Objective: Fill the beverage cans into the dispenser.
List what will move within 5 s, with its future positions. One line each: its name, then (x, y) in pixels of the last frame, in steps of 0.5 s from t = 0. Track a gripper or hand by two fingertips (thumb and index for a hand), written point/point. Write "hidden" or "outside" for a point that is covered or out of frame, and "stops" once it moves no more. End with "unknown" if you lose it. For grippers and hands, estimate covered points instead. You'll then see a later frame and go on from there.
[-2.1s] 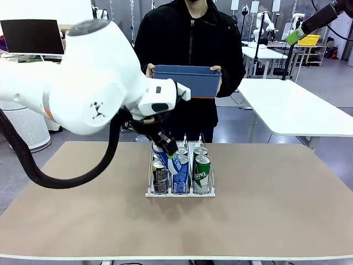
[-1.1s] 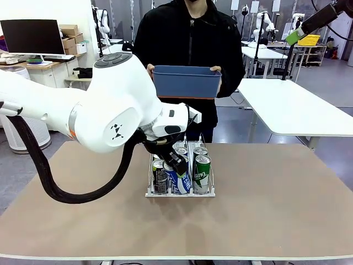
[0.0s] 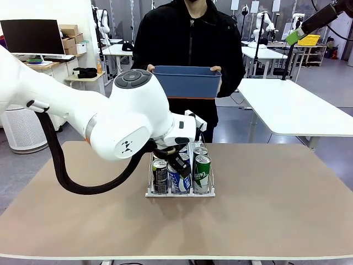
blue Pocari Sweat can: (179, 176) (176, 171) (177, 169) (178, 171) (180, 172) stops
blue Pocari Sweat can: (181, 171) (183, 167) stops
robot's left gripper: (184, 175)/(173, 164) (180, 169)/(170, 159) (182, 167)/(171, 157) (184, 168)/(174, 158) (187, 172)/(177, 163) (188, 172)/(178, 163) (184, 171)/(173, 160) (188, 162)/(173, 149) (189, 152)/(172, 138) (189, 149)/(172, 134) (189, 150)/(172, 135)

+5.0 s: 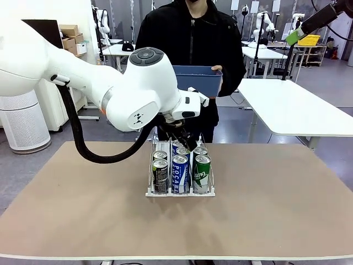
hand on the left: (156, 67)/(156, 89) (156, 67)/(156, 89) (156, 68)/(155, 90) (156, 68)/(155, 91) (155, 68)/(155, 91) (155, 68)/(155, 91) (155, 68)/(155, 91) (169, 65)/(175, 67) (179, 70)/(185, 71) (172, 53)/(177, 59) (158, 48)/(157, 57)
robot's left gripper: (189, 150)/(172, 135) (190, 136)/(174, 122) (154, 106)/(142, 94) (123, 80)/(114, 69) (113, 55)/(102, 42) (116, 52)/(104, 39) stops

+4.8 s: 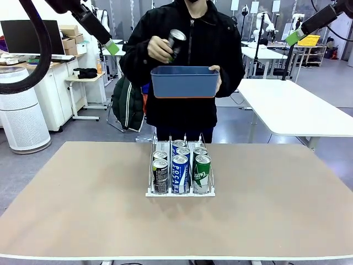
black Pepsi can: (173, 46) (137, 58) (122, 63) (121, 65) (122, 66) (123, 68) (123, 69) (122, 69) (121, 70) stops
hand on the left: (168, 43)/(173, 52) (144, 56)/(133, 65) (134, 62)/(117, 71) (135, 64)/(116, 72) (135, 66)/(117, 73) (136, 68)/(117, 75) (137, 70)/(118, 77) (136, 71)/(117, 78) (134, 71)/(116, 78) (133, 72)/(115, 78) (132, 73)/(113, 78)
robot's left gripper: (115, 51)/(103, 38) (115, 51)/(103, 38) (115, 51)/(103, 38) (115, 51)/(103, 38) (115, 51)/(103, 38) (115, 51)/(103, 38) (119, 47)/(105, 35) (110, 49)/(98, 36) (109, 46)/(98, 35) (115, 52)/(106, 42) (117, 54)/(107, 44)

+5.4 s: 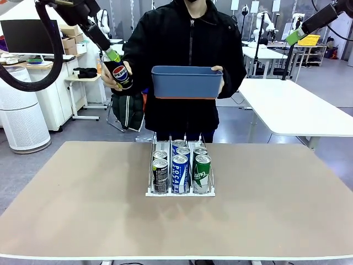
hand on the left: (131, 73)/(113, 79) (129, 75)/(110, 81) (129, 74)/(110, 80) (128, 74)/(109, 80) (128, 74)/(108, 80) (127, 73)/(107, 79) (126, 72)/(106, 79) (126, 73)/(106, 79) (127, 72)/(104, 79) (128, 71)/(100, 78) (130, 70)/(96, 78)
robot's left gripper: (114, 59)/(105, 49) (114, 59)/(105, 50) (116, 63)/(107, 55) (117, 69)/(109, 60) (116, 69)/(110, 63) (115, 68)/(112, 65) (114, 69)/(109, 63) stops

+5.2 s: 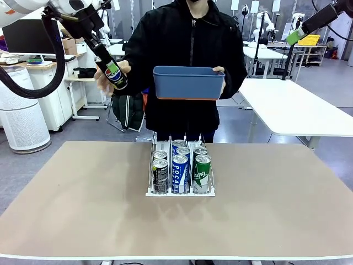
black Pepsi can: (111, 71) (111, 71) (111, 71) (115, 73) (120, 77) (129, 82) (138, 90) (138, 89) (141, 98) (146, 110) (146, 115)
hand on the left: (130, 69)/(95, 78) (128, 72)/(94, 85) (127, 73)/(108, 95) (135, 72)/(128, 98) (148, 70)/(146, 94) (156, 69)/(157, 92) (157, 70)/(158, 93) stops
robot's left gripper: (115, 70)/(110, 64) (115, 70)/(110, 64) (115, 70)/(110, 64) (115, 70)/(110, 64) (118, 74)/(112, 68) (134, 80)/(128, 74) (143, 89)/(138, 83) (142, 89)/(137, 82) (147, 93)/(139, 84) (152, 112)/(144, 101) (154, 118)/(146, 107)

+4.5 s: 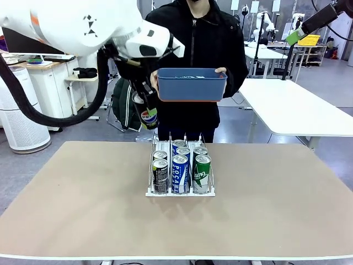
black Pepsi can: (146, 110) (146, 115) (149, 124) (158, 142) (160, 162) (160, 171) (160, 172) (159, 175) (158, 174) (157, 174) (157, 170)
robot's left gripper: (152, 112)/(144, 101) (154, 118)/(146, 107) (154, 124)/(147, 113) (165, 146)/(158, 133) (167, 167)/(161, 152) (166, 175)/(160, 160) (166, 175)/(160, 160) (164, 180)/(159, 166) (162, 178)/(157, 164) (162, 177)/(157, 165) (161, 172)/(155, 160)

